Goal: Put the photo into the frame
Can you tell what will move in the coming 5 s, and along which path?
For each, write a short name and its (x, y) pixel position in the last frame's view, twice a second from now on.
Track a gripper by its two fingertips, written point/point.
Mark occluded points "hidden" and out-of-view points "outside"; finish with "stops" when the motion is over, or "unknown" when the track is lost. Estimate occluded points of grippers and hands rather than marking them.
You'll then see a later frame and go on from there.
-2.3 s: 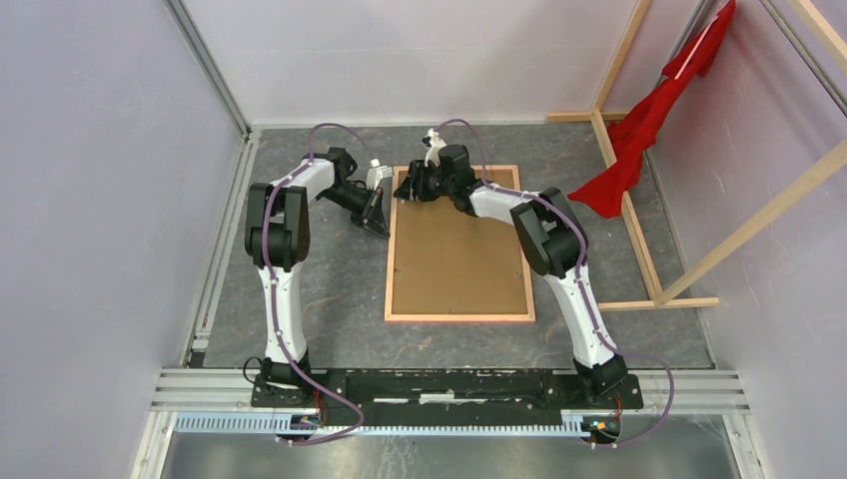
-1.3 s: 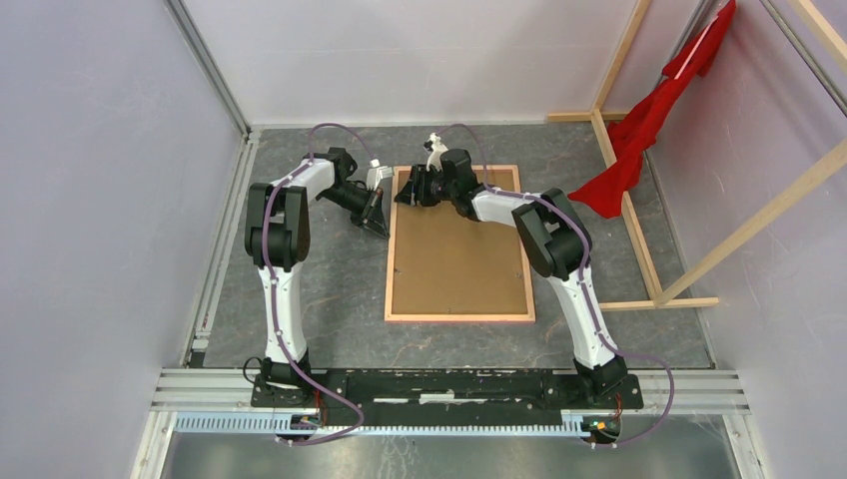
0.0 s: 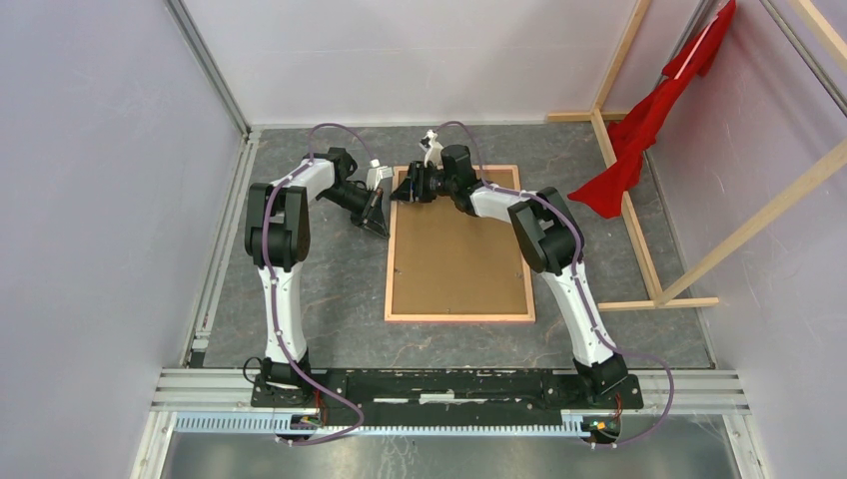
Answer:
pink picture frame with photo: (458, 241) (458, 242) (458, 242) (458, 242) (446, 238) (409, 248) (408, 249) (414, 251) (424, 254) (450, 263) (450, 263)
robot's left gripper: (390, 237)/(390, 237) (389, 239)/(389, 239) (382, 241)/(382, 241) (375, 275)/(375, 275) (383, 290)/(383, 290) (393, 330)/(394, 335) (365, 236)/(367, 239) (294, 217)/(295, 217) (323, 243)/(324, 244) (347, 283)/(348, 284) (356, 263)/(356, 263)
robot's right gripper: (390, 199)/(399, 198) (388, 202)/(397, 201) (419, 184)/(440, 183) (504, 211)/(535, 217) (473, 194)/(499, 201) (404, 186)/(428, 186) (471, 183)/(500, 186) (488, 254)/(517, 256) (487, 252)/(514, 257) (510, 214)/(541, 221) (434, 227)/(458, 226)

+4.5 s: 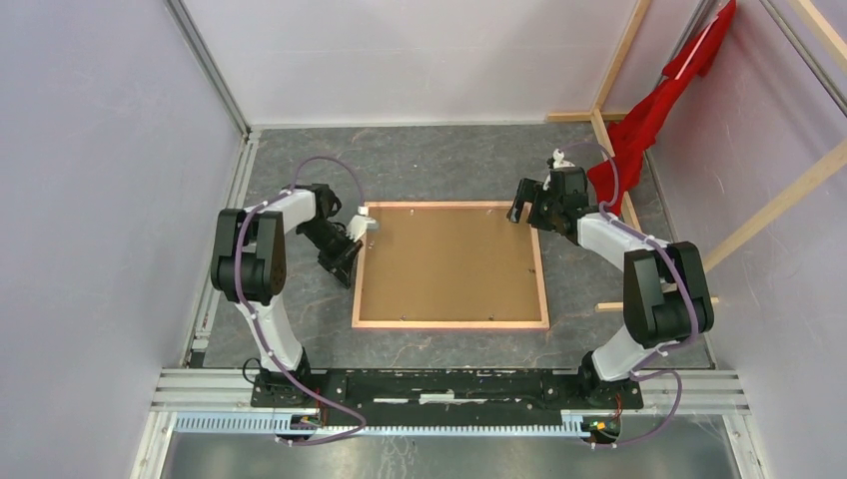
robot's left gripper: (348, 285)/(349, 285) (355, 262)/(355, 262) (358, 264)/(358, 264) (359, 266)/(359, 266) (359, 266)/(359, 266) (359, 266)/(359, 266) (359, 266)/(359, 266) (357, 259)/(357, 259) (340, 242)/(354, 252) (333, 250)/(347, 269) (332, 259)/(339, 291)
robot's right gripper: (510, 215)/(541, 221) (439, 224)/(463, 223) (382, 244)/(401, 244) (362, 247)/(381, 247) (358, 245)/(376, 244) (356, 243)/(373, 243) (354, 243)/(370, 243) (382, 256)/(400, 249) (439, 339)/(448, 314) (447, 333)/(452, 315) (434, 316)/(434, 316)

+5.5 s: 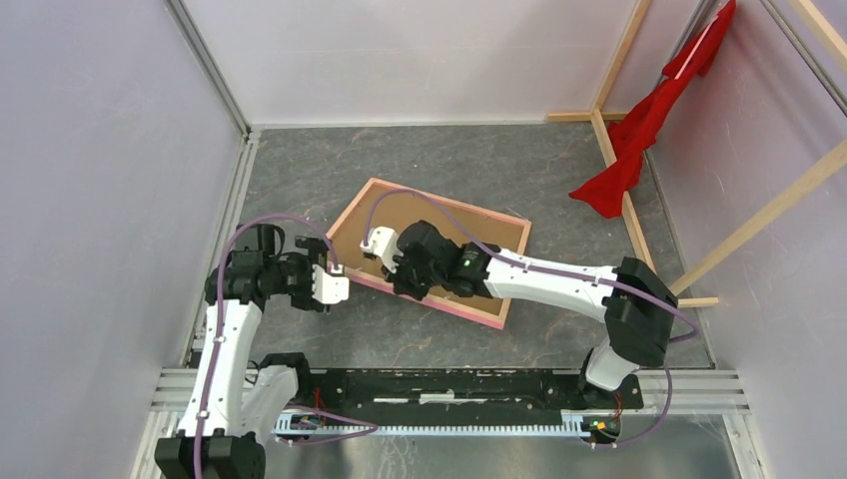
pink picture frame with photo: (427, 250) (422, 245) (416, 240) (414, 234) (414, 230) (411, 229) (410, 222) (416, 194) (441, 182) (452, 202) (440, 229)
robot's left gripper: (329, 248)/(329, 288) (334, 239)/(329, 269) (340, 235)/(338, 244) (341, 225)/(340, 233) (343, 221)/(342, 230) (342, 219)/(342, 227) (341, 206)/(341, 229) (293, 116)/(320, 156) (289, 120)/(320, 153) (303, 166)/(327, 187) (305, 210)/(329, 224)
robot's right gripper: (398, 285)/(398, 285) (389, 269)/(389, 269) (386, 260)/(386, 260) (399, 255)/(411, 227) (422, 272)/(430, 240) (420, 259)/(426, 235) (419, 246)/(422, 237) (397, 188)/(402, 180) (457, 137)/(464, 136) (489, 170)/(495, 171) (492, 239)/(498, 241)

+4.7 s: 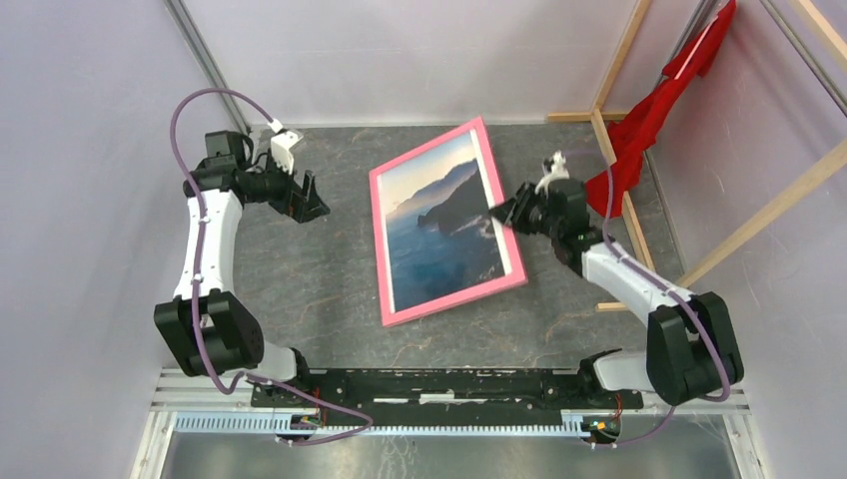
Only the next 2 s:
pink picture frame with photo: (443, 221) (437, 237) (435, 243) stops
robot's left gripper: (305, 193)/(328, 209) (304, 224)/(329, 237) (299, 222)/(327, 234) (288, 217)/(321, 219) (311, 225)/(341, 229)
robot's right gripper: (491, 212)/(497, 214) (489, 239)/(495, 241) (489, 247)/(515, 250) (539, 226)/(576, 230) (597, 247)/(634, 262)

